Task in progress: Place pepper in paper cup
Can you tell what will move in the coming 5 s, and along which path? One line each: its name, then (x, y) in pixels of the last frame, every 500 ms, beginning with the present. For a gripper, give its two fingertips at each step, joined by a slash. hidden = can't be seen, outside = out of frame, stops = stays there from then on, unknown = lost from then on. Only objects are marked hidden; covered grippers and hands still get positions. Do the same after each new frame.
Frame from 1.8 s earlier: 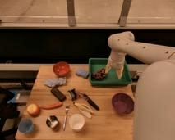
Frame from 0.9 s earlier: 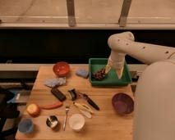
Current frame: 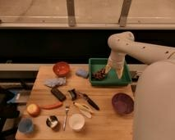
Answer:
robot's right gripper: (108, 72)/(122, 78) (108, 72)/(122, 77) (96, 70)/(111, 74) (81, 75)/(96, 75) (61, 79)/(76, 76) (62, 79)/(76, 76) (53, 84)/(66, 79) (43, 95)/(56, 87) (43, 103)/(56, 95) (43, 102)/(56, 95) (43, 106)/(55, 99)

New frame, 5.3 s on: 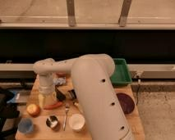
red chili pepper: (51, 106) (53, 106) (54, 106) (57, 106) (57, 106) (57, 106) (57, 107) (57, 110) (58, 108) (59, 105) (59, 102)
robot's right gripper: (43, 107)/(56, 100) (44, 110)/(56, 103) (45, 110)/(57, 102) (47, 106)/(59, 98) (50, 106)/(62, 98) (51, 108)/(62, 100) (51, 110)/(62, 103) (55, 108)/(58, 106) (56, 107)/(57, 107) (55, 104)/(56, 104) (58, 99)/(59, 98)

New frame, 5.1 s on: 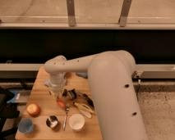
red chili pepper: (60, 102) (63, 95) (66, 95) (69, 99) (68, 109) (70, 117) (73, 119) (76, 116) (76, 118) (74, 121) (72, 124)
white paper cup: (77, 123) (77, 123) (77, 123) (77, 123) (77, 123) (77, 123) (77, 123) (77, 123) (76, 122) (75, 125) (74, 127)
robot's right gripper: (58, 98)/(59, 97) (63, 90)/(64, 90) (67, 89)/(68, 89) (69, 94)/(70, 94) (69, 102)/(71, 102) (70, 111)/(72, 110) (75, 112)/(76, 112) (77, 109)/(79, 108) (77, 111)/(78, 111) (76, 113)/(77, 113) (74, 117)/(76, 117)

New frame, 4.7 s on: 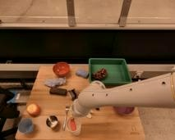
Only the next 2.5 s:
red chili pepper: (73, 123) (72, 124) (72, 125) (72, 125) hidden (86, 134)
white paper cup: (74, 126) (73, 128) (73, 129) (73, 129) (79, 126) (80, 128)
robot's right gripper: (75, 115)/(76, 115) (74, 118)/(76, 118) (68, 119)/(81, 117) (65, 119)/(85, 117) (65, 119)/(85, 117) (64, 116)/(84, 114)

